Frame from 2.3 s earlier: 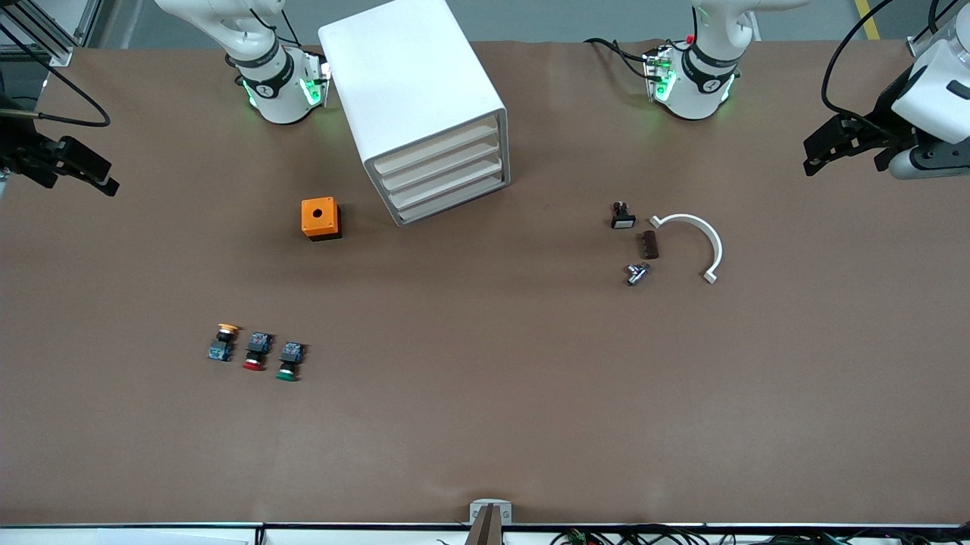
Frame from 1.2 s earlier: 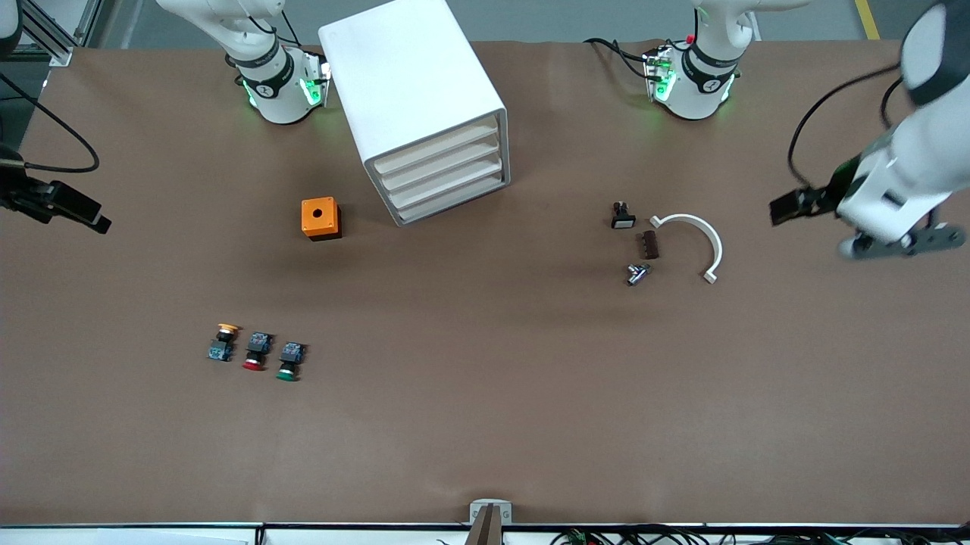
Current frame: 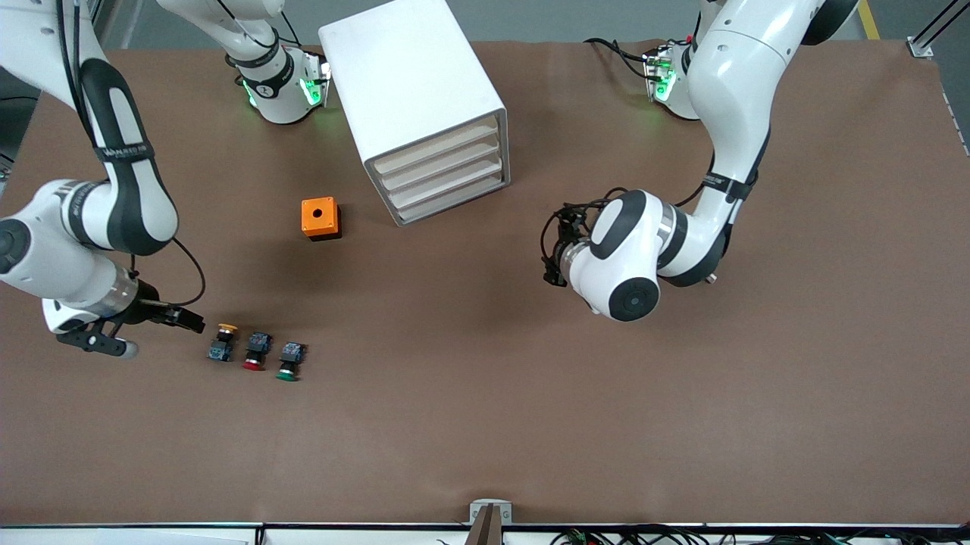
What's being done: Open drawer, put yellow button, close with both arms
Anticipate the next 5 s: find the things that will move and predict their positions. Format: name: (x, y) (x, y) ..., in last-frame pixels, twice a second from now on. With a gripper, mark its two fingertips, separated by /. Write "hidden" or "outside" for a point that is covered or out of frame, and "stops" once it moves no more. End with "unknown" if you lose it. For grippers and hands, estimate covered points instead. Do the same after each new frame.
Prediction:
yellow push button: (223, 342) (223, 342) (223, 342) (223, 343) (223, 342) (219, 331) (232, 300) (255, 268) (340, 233) (419, 205) (439, 215)
white drawer: (412, 91) (412, 91) (412, 91) (412, 91) (412, 91) (416, 97) (435, 133) (450, 165) stops
robot's left gripper: (544, 255)/(554, 214) (505, 225)/(498, 190) (477, 200)/(469, 178) (460, 177)/(451, 157) (451, 162)/(444, 145) (443, 148)/(440, 141) (460, 173)/(458, 169) (486, 218)/(485, 211) (513, 260)/(515, 223) (609, 313)/(618, 267) (651, 321)/(683, 286)
robot's right gripper: (161, 319)/(200, 328) (188, 328)/(223, 338) (194, 336)/(228, 345) (204, 342)/(229, 349) (212, 344)/(226, 348) (199, 335)/(214, 339) (194, 310)/(210, 316) (243, 265)/(258, 278) (327, 227)/(339, 243) (409, 197)/(418, 214) (434, 212)/(441, 228)

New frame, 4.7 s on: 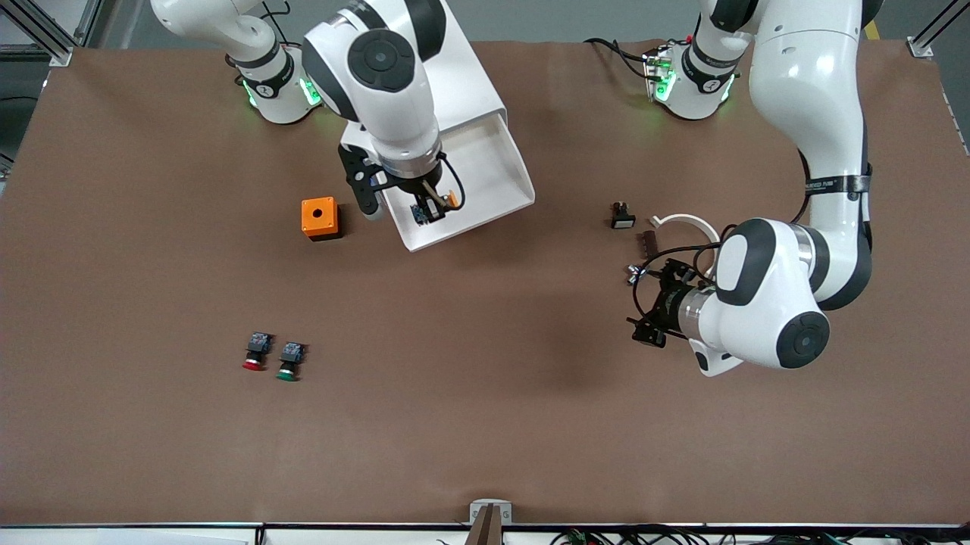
yellow push button: (435, 207) (442, 223) (441, 226) (441, 225) (435, 214) (429, 203) (426, 197) hidden hidden (409, 154) (409, 154)
white drawer: (447, 168) (447, 168) (447, 168) (447, 168) (442, 157) (437, 147) (427, 125) (414, 96) stops
robot's left gripper: (631, 319)/(651, 276) (655, 330)/(693, 303) (606, 323)/(649, 304) (540, 313)/(581, 294) (491, 281)/(531, 259) (457, 248)/(497, 230) (434, 205)/(473, 187) (424, 183)/(462, 164) (423, 174)/(461, 155) (453, 217)/(491, 191) (558, 291)/(594, 257)
robot's right gripper: (425, 200)/(433, 217) (435, 216)/(442, 233) (412, 209)/(427, 249) (321, 217)/(355, 256) (171, 227)/(224, 249) (62, 228)/(124, 234) (25, 194)/(90, 199) (37, 186)/(100, 192) stops

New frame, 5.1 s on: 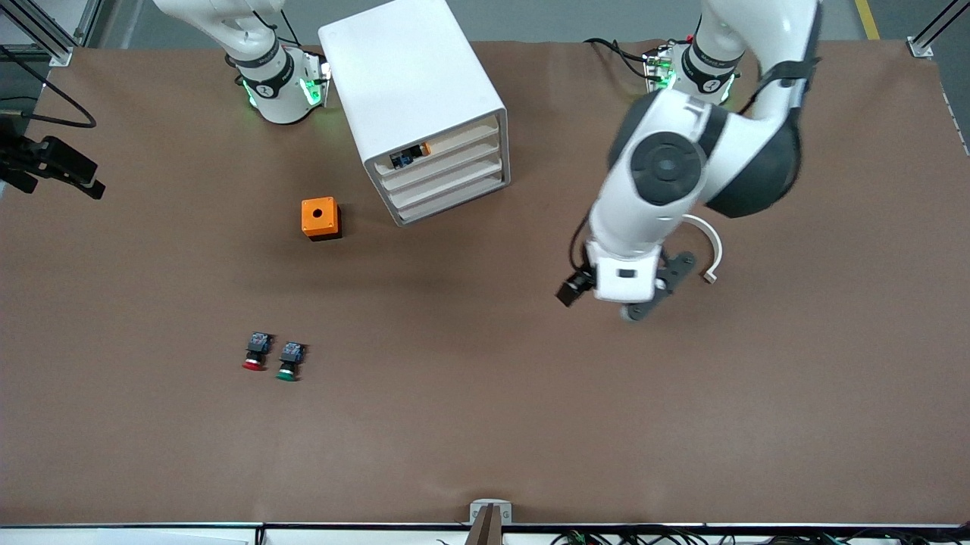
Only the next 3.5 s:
robot's left gripper: (570, 296)/(607, 262) (709, 324)/(748, 289) (816, 282)/(869, 256) (847, 208)/(906, 190) (834, 194)/(897, 185) (808, 202)/(872, 196) (796, 198)/(860, 194) (800, 194)/(864, 189)
robot's right gripper: (37, 188)/(100, 193) (38, 187)/(101, 193) (43, 187)/(106, 192) (56, 187)/(120, 191) (45, 185)/(107, 193) stops

